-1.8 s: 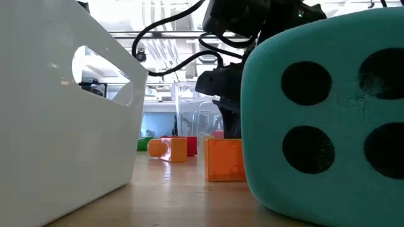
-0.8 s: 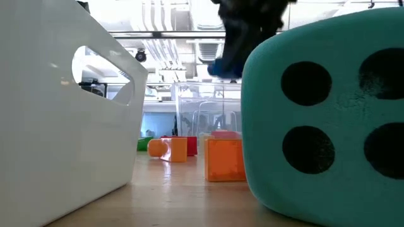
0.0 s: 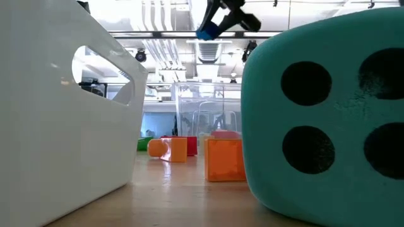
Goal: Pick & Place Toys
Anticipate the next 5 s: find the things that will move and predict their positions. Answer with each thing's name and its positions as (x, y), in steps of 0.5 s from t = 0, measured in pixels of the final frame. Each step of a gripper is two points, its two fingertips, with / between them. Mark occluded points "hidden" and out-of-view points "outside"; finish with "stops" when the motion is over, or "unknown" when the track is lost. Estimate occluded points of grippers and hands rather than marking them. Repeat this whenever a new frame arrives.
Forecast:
blue toy block: (208, 32) (201, 62) (202, 93) (212, 107) (218, 121) (220, 124) (219, 124) (218, 128) (218, 132) stops
robot's right gripper: (203, 33)/(210, 39) (196, 65)/(204, 69) (198, 95)/(206, 97) (207, 111)/(216, 113) (213, 125)/(222, 127) (215, 130)/(224, 131) (211, 129)/(225, 130) (205, 128)/(232, 131) (202, 97)/(228, 103) (234, 32)/(265, 48) (291, 62)/(336, 68)

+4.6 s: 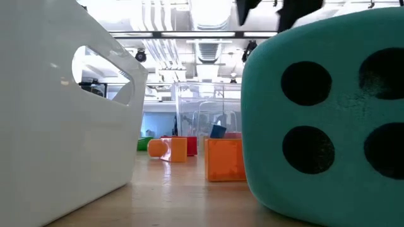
small yellow block: hidden hidden hidden hidden hidden hidden hidden hidden hidden (243, 47) (221, 67)
robot's left gripper: (90, 31)/outside (90, 31)/outside (89, 31)/outside (90, 31)/outside (90, 31)/outside (90, 31)/outside (90, 31)/outside (90, 31)/outside (90, 31)/outside (89, 31)/outside (112, 4)/outside
robot's right gripper: (244, 26)/(279, 42) (292, 76)/(336, 82) (303, 129)/(342, 131) (316, 144)/(351, 146) (324, 153)/(348, 152) (329, 153)/(341, 152) (308, 138)/(319, 140) (279, 85)/(290, 90) (258, 46)/(269, 52) (238, 43)/(247, 47) (213, 63)/(221, 66)

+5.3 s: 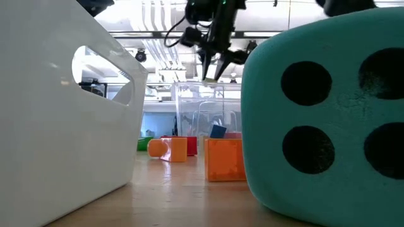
small yellow block: (210, 83) (208, 103) (219, 118) (222, 125) (223, 127) hidden hidden hidden hidden hidden hidden
robot's left gripper: (112, 2)/outside (107, 9)/outside (106, 9)/outside (106, 9)/outside (106, 9)/outside (106, 9)/outside (106, 10)/outside (101, 15)/outside stops
robot's right gripper: (206, 81)/(213, 83) (203, 101)/(211, 103) (214, 117)/(222, 117) (218, 125)/(225, 125) (218, 127)/(225, 127) (217, 127)/(226, 127) (210, 121)/(231, 121) (207, 95)/(228, 98) (226, 16)/(244, 36) outside/(272, 2) outside

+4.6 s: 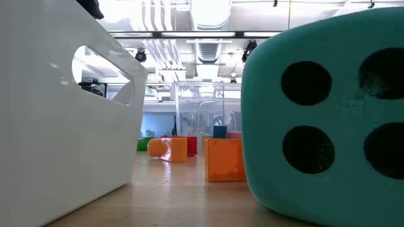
large teal foam die: (330, 117) (330, 117) (330, 117) (330, 117) (330, 117) (330, 117) (330, 117) (330, 117) (330, 117) (326, 116) (318, 113)
robot's right gripper: outside outside outside/(318, 10) outside/(317, 34) outside/(306, 38) outside/(299, 47) outside outside/(325, 39) (341, 0)/(323, 77) (365, 79)/(330, 127) (400, 80)/(352, 132)

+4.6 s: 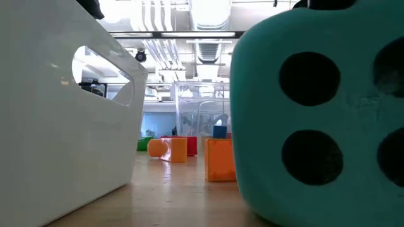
large teal foam die: (326, 116) (316, 112) (306, 109) (307, 88) (317, 57) (344, 13) hidden hidden hidden hidden hidden
robot's right gripper: (355, 86)/(330, 129) outside/(359, 129) (366, 86)/(360, 102) (307, 27)/(308, 38) outside outside outside outside outside outside outside

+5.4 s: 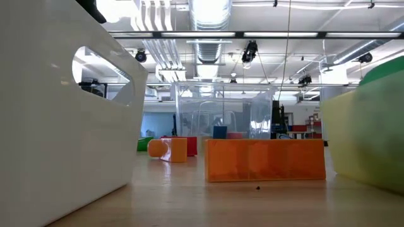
yellow plastic bin: (367, 133) (364, 132) (364, 132) (363, 132) (363, 132) (363, 132) (362, 132) (359, 132) stops
green foam die: (381, 117) (376, 117) (376, 117) (375, 117) (375, 117) (375, 117) (374, 117) (370, 118) stops

